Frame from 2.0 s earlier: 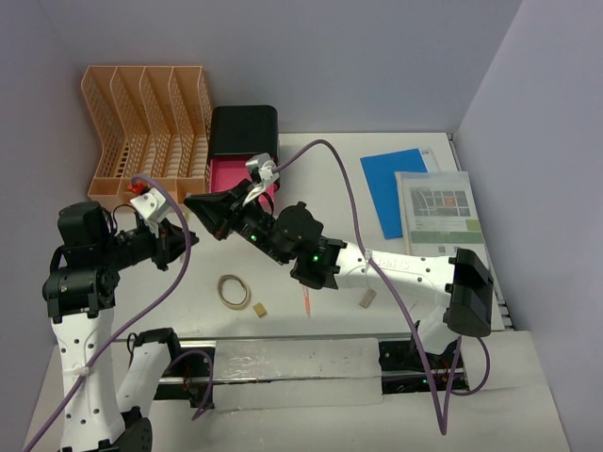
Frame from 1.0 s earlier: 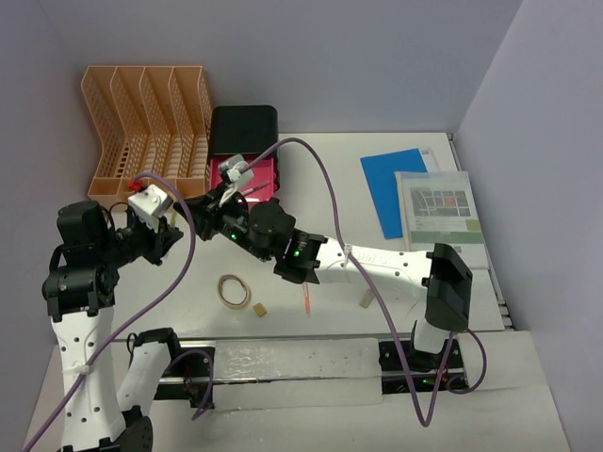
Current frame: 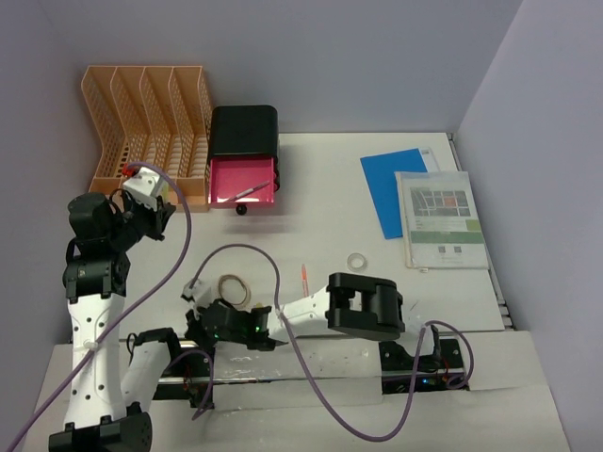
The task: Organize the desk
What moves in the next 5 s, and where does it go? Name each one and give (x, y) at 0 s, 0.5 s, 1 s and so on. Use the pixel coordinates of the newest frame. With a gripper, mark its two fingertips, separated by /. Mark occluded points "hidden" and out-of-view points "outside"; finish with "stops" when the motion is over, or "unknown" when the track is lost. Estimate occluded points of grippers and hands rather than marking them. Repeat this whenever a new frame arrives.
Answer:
yellow highlighter: (165, 196) (172, 192) (220, 173) hidden hidden (251, 188) (250, 189) (249, 186) (246, 192) stops
robot's left gripper: (174, 205)/(174, 205) (179, 201)/(179, 201) (226, 179)/(226, 179) (247, 176)/(247, 176) (239, 171)/(240, 172) (238, 177)/(238, 178) (237, 173)/(242, 180) (240, 175)/(246, 183) (222, 160)/(232, 170) (179, 204)/(191, 211) (177, 225)/(188, 230)
robot's right gripper: (186, 331)/(186, 331) (205, 293)/(205, 293) (271, 254)/(271, 254) (312, 253)/(312, 253) (321, 254)/(321, 254) (322, 257)/(322, 257) (319, 257)/(325, 256) (302, 266)/(321, 262) (297, 282)/(313, 279) (305, 278)/(306, 277) (245, 163)/(245, 162)

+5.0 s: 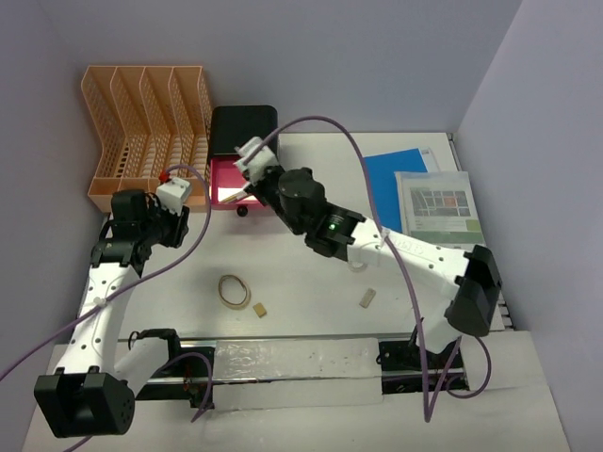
pink drawer with black knob: (242, 182) (242, 182) (242, 182) (242, 182) (242, 182) (242, 182) (242, 182) (242, 181) (242, 169) (241, 158) (241, 156)
robot's left gripper: (177, 224)/(188, 229) (171, 232)/(182, 235) (170, 232)/(182, 235) (170, 231)/(181, 234) (169, 230)/(181, 233) (163, 231)/(176, 234) (163, 230)/(176, 234) (165, 231)/(178, 235) stops
robot's right gripper: (251, 167)/(252, 166) (217, 169)/(217, 168) (228, 180)/(228, 179) (237, 182)/(236, 174) (230, 173)/(234, 147) (212, 204)/(239, 196) (230, 223)/(251, 222) (235, 210)/(251, 210) (234, 191)/(249, 193) (234, 159)/(249, 162) (234, 147)/(246, 148)

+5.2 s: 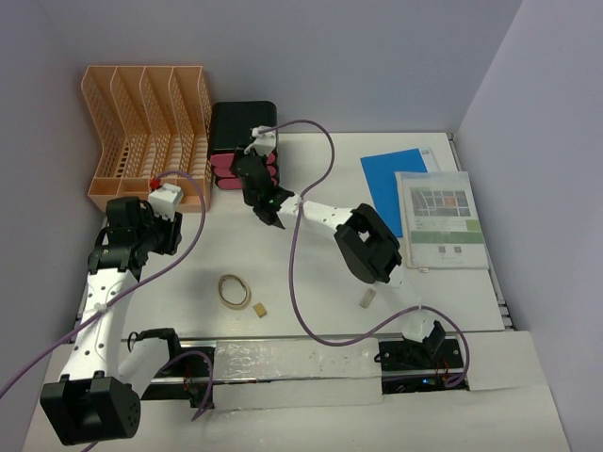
pink drawer with black knob: (245, 170) (245, 170) (245, 170) (245, 169) (244, 169) (244, 169) (244, 169) (243, 172) (242, 175) (239, 183) (239, 186)
robot's left gripper: (169, 233)/(181, 237) (175, 214)/(188, 220) (215, 167)/(223, 172) (214, 158)/(224, 163) (225, 183)/(237, 188) (235, 175)/(249, 181) (237, 169)/(251, 174) (241, 170)/(249, 173) (238, 183)/(246, 186) (233, 199)/(241, 202) (227, 202)/(246, 210)
robot's right gripper: (237, 149)/(245, 150) (250, 169)/(259, 169) (271, 196)/(281, 196) (293, 205)/(303, 205) (307, 215)/(317, 215) (320, 217)/(330, 218) (322, 216)/(333, 218) (323, 216)/(334, 218) (328, 219)/(339, 221) (331, 229)/(342, 230) (326, 231)/(342, 233)

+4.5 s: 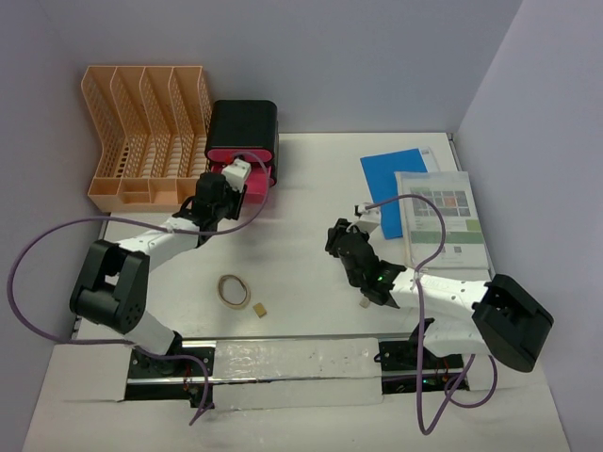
beige masking tape roll: (234, 291) (234, 291) (234, 291) (234, 291) (235, 289) (235, 262) (237, 207) (239, 187) (240, 194) stops
small clear tape roll: hidden hidden hidden hidden hidden hidden hidden hidden (356, 262) (356, 261) (340, 243)
robot's left gripper: (233, 199)/(241, 202) (227, 202)/(246, 210) (217, 179)/(239, 190) (213, 251)/(224, 268) (220, 271)/(228, 285) (228, 272)/(228, 272) (216, 176)/(216, 176) (223, 178)/(223, 178) (223, 185)/(230, 189) (219, 177)/(234, 184) (164, 184)/(186, 190)
robot's right gripper: (331, 229)/(342, 230) (326, 231)/(342, 233) (325, 235)/(342, 237) (321, 232)/(340, 234) (328, 242)/(346, 243) (330, 242)/(349, 244) (334, 246)/(352, 248) (340, 247)/(358, 249) (354, 252)/(372, 256) (361, 255)/(371, 258) (361, 260)/(361, 260)

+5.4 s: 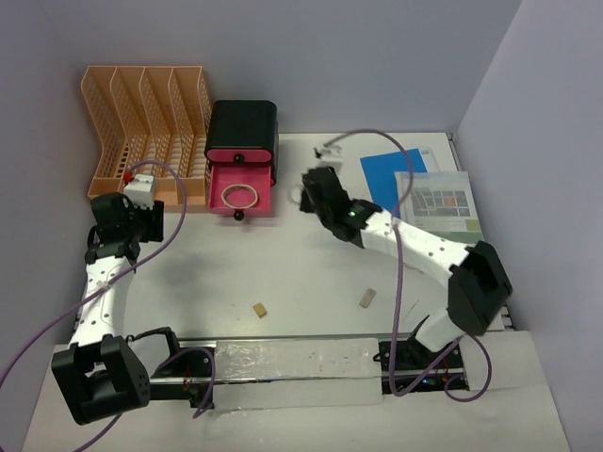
pink drawer with black knob: (239, 190) (239, 190) (239, 190) (239, 190) (239, 190) (240, 190) (240, 190) (240, 189) (241, 182) (243, 172) (243, 168)
beige masking tape roll: (239, 196) (239, 196) (239, 196) (239, 196) (239, 196) (240, 196) (241, 196) (241, 195) (242, 185) (243, 175) hidden
small clear tape roll: (298, 194) (236, 183) (234, 195) (236, 195) (238, 196) hidden hidden hidden hidden hidden hidden
robot's left gripper: (140, 221)/(162, 224) (142, 225)/(164, 227) (143, 226)/(165, 227) (145, 226)/(166, 227) (149, 226)/(170, 228) (220, 232)/(234, 245) (230, 222)/(247, 231) (233, 216)/(246, 221) (236, 204)/(246, 208) (239, 176)/(249, 180) (237, 171)/(253, 176)
robot's right gripper: (304, 193)/(304, 193) (240, 182)/(240, 182) (241, 189)/(241, 189) (242, 193)/(249, 191) (248, 189)/(256, 187) (285, 184)/(294, 184) (335, 210)/(343, 212) (357, 212)/(365, 216) (370, 214)/(378, 218) (383, 218)/(391, 223) (393, 227)/(400, 232)

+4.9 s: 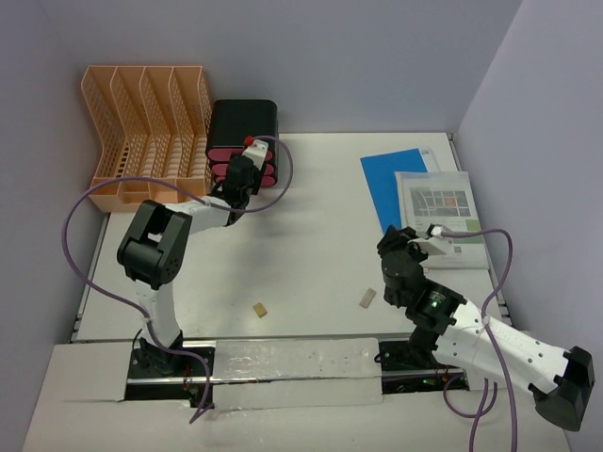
pink drawer with black knob: (245, 179) (245, 179) (245, 179) (245, 179) (245, 179) (245, 179) (245, 179) (245, 179) (245, 186) (246, 193) (246, 193)
robot's left gripper: (237, 171)/(253, 176) (238, 184)/(254, 190) (239, 184)/(255, 191) (234, 189)/(244, 201) (241, 185)/(250, 197) (241, 182)/(248, 192) (243, 180)/(247, 186) (243, 182)/(247, 188) (242, 197)/(247, 203) (243, 209)/(252, 220) (254, 220)/(268, 240)
robot's right gripper: (392, 225)/(399, 230) (394, 228)/(401, 233) (397, 232)/(404, 236) (405, 235)/(412, 240) (409, 235)/(416, 240) (409, 235)/(416, 240) (410, 235)/(417, 240) (410, 235)/(417, 240) (411, 237)/(418, 242) (408, 238)/(418, 245) (385, 237)/(404, 245)

